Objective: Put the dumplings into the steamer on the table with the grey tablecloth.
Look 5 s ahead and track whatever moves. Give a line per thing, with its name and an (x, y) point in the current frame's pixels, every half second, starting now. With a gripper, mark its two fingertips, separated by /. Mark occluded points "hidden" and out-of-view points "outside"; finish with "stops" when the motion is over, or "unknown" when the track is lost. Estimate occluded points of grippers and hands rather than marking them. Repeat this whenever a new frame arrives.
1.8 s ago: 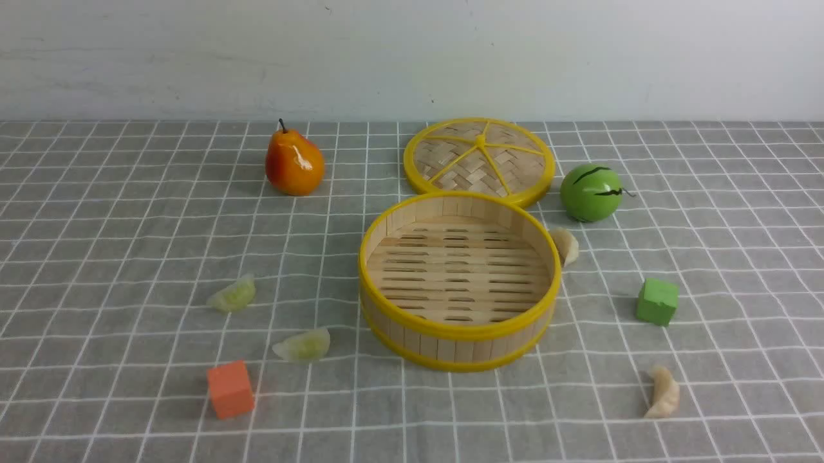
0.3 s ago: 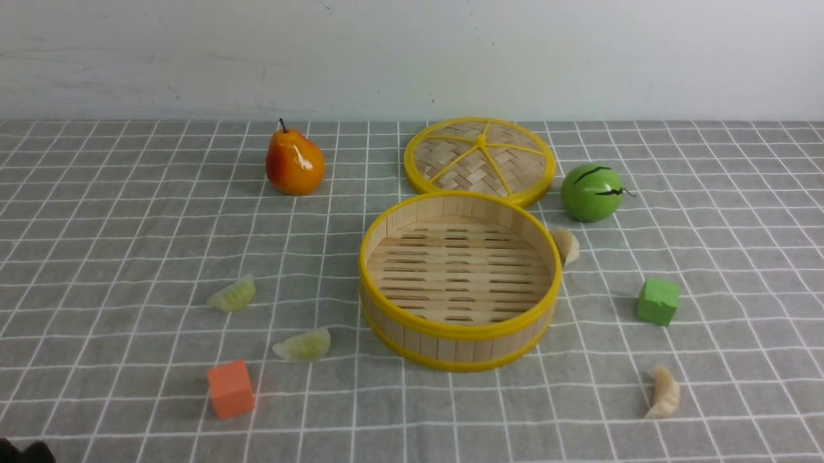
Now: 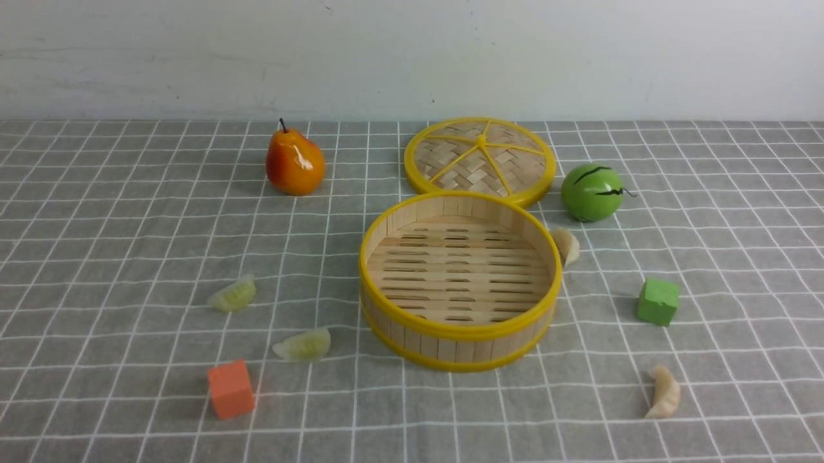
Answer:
pale green dumpling: (234, 295) (234, 295) (234, 295) (234, 295) (234, 295) (235, 290) (238, 269) (335, 248) (432, 239) stops
robot's left gripper: outside outside outside (66, 129)/(66, 129) (179, 219)/(182, 219) (208, 254)/(247, 267) (232, 294)/(248, 299) (402, 171)/(420, 171) (429, 230)/(451, 235) (376, 130)/(413, 148) (286, 304)/(306, 315)
robot's right gripper: outside outside outside outside outside (691, 403)/(691, 403) (660, 421)/(662, 420) (657, 408)/(659, 406) (653, 406)/(657, 404) (648, 397)/(653, 395) (639, 411)/(645, 409)

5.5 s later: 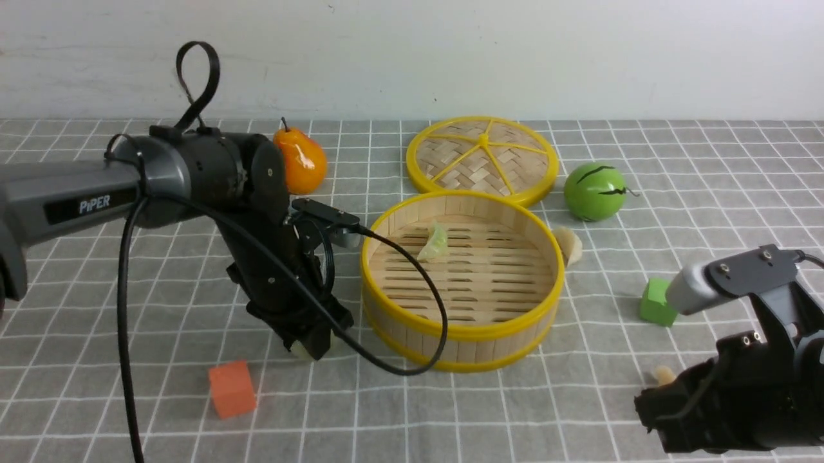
pale green dumpling: (304, 345) (365, 273) (415, 216) (426, 287) stops
cream dumpling: (664, 392) hidden hidden (664, 392) (664, 392) (650, 364) (626, 318) (560, 254) (485, 230) (482, 251) (482, 251)
robot's left gripper: (297, 338)/(319, 351) (305, 321)/(326, 328) (425, 240)/(449, 243) (405, 271)/(446, 285) (321, 55)/(333, 58) outside outside outside outside outside outside
robot's right gripper: (638, 413)/(644, 410) (637, 409)/(644, 406) (633, 397)/(641, 393) (638, 396)/(652, 388) (666, 390)/(714, 382) (632, 375)/(678, 375) (634, 397)/(651, 397) (536, 205)/(552, 204) (468, 245)/(480, 239) (509, 175)/(541, 148) (595, 259)/(635, 248)

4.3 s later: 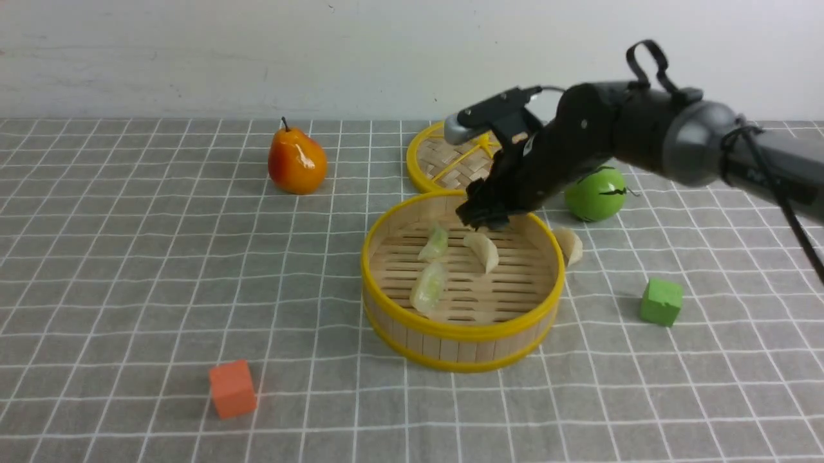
cream dumpling: (565, 246) (565, 245) (564, 244) hidden (566, 241) (556, 223) (516, 230) (478, 289) (472, 284) stops
robot's right gripper: (471, 217)/(500, 201) (581, 227)/(618, 208) (571, 251)/(609, 245) (563, 247)/(584, 246) (549, 230)/(581, 234) (573, 245)/(590, 244) (463, 245)/(479, 240) (476, 282)/(514, 265) (680, 28)/(686, 25) (686, 324)/(686, 324) (742, 460)/(743, 460)

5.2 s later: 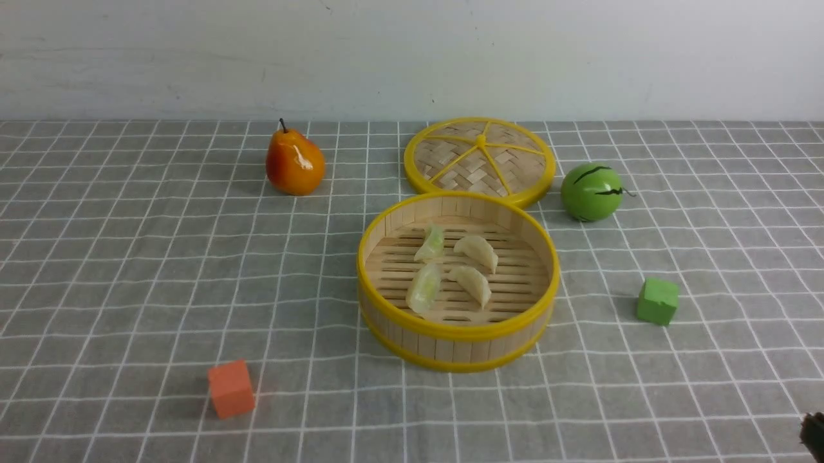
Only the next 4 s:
robot's right gripper: (805, 431)/(806, 431) outside outside outside outside outside stops

